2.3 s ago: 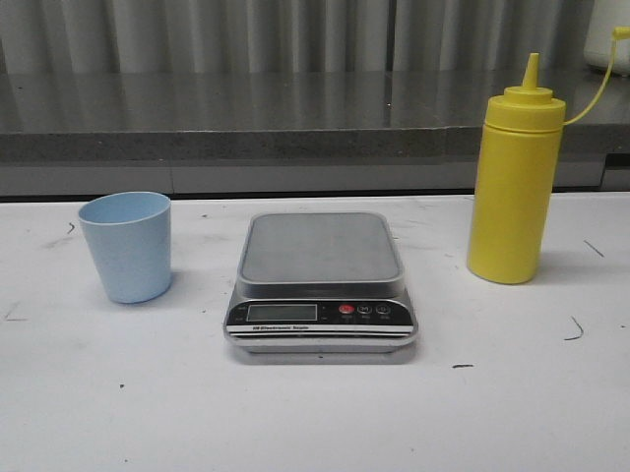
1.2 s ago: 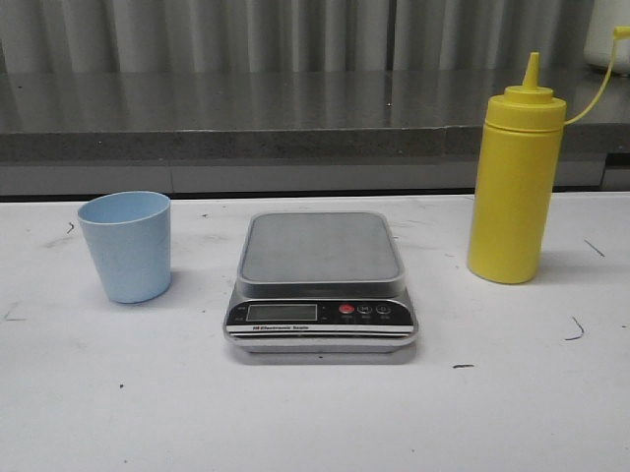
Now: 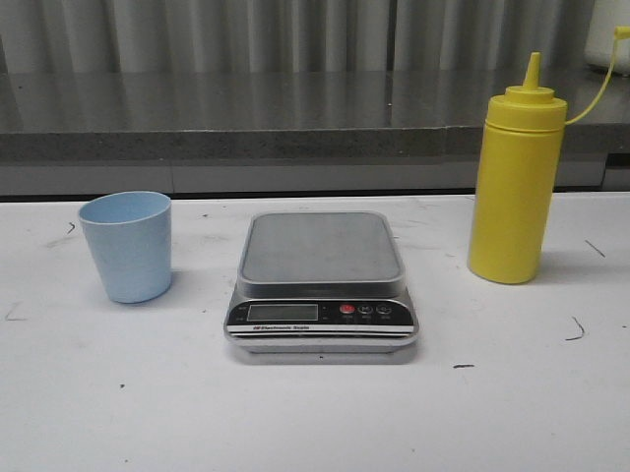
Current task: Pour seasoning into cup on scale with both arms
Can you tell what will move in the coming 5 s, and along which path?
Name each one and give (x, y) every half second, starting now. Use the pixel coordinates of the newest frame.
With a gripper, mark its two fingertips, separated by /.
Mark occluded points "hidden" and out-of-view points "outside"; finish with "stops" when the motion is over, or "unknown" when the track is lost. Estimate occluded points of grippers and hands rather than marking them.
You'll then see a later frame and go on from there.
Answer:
light blue cup: (127, 246) (127, 246) (127, 246) (127, 246) (127, 246) (129, 241) (230, 169) (294, 155) (300, 196) stops
left gripper: outside outside outside (21, 155)/(98, 150) (62, 221)/(131, 217) (83, 221)/(101, 213) (184, 150)/(201, 140) (249, 137)/(266, 126) (253, 168)/(282, 161) (246, 153)/(293, 152) outside

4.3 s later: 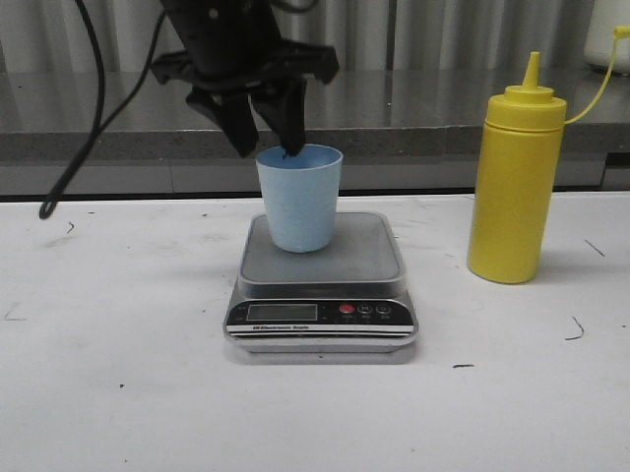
right gripper: outside outside outside outside outside outside outside (521, 245)/(602, 229) (486, 225)/(567, 213) (469, 215)/(545, 205) (471, 213)/(538, 202)

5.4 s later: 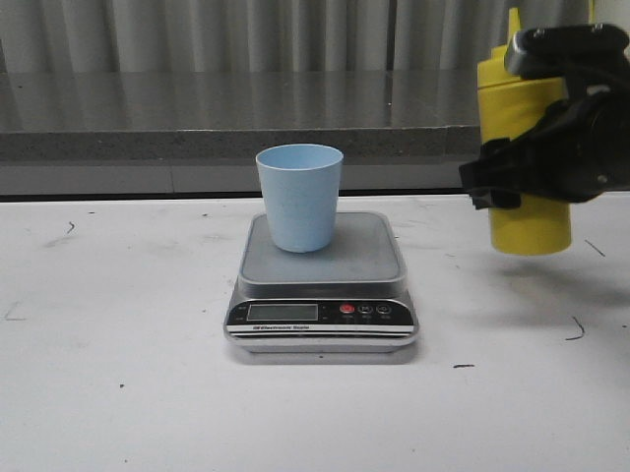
yellow squeeze bottle: (525, 147) (540, 55) (493, 25) (460, 74) (461, 99) (467, 95) (513, 28) (593, 10) (620, 55) (591, 98) (558, 142)
right gripper: (479, 192)/(550, 180) (500, 104)/(561, 88) (507, 84)/(542, 64) (497, 111)/(497, 71) (495, 128)/(494, 90) (499, 125)/(498, 87) (478, 53)/(519, 33) (544, 28)/(595, 18) (568, 84)/(628, 77) (534, 142)/(606, 135) (503, 184)/(577, 176)

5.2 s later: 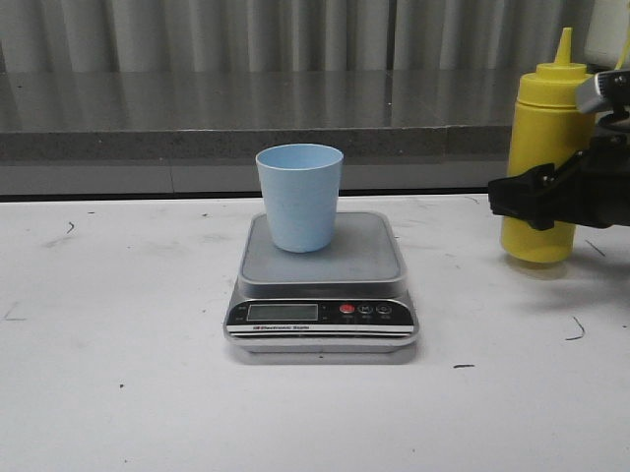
yellow squeeze bottle: (549, 160) (550, 171) (551, 179) stops
right gripper: (495, 199)/(569, 191) (496, 207)/(573, 199) (508, 222)/(587, 213) (556, 235)/(628, 222) (582, 179)/(628, 169) outside outside outside outside outside outside

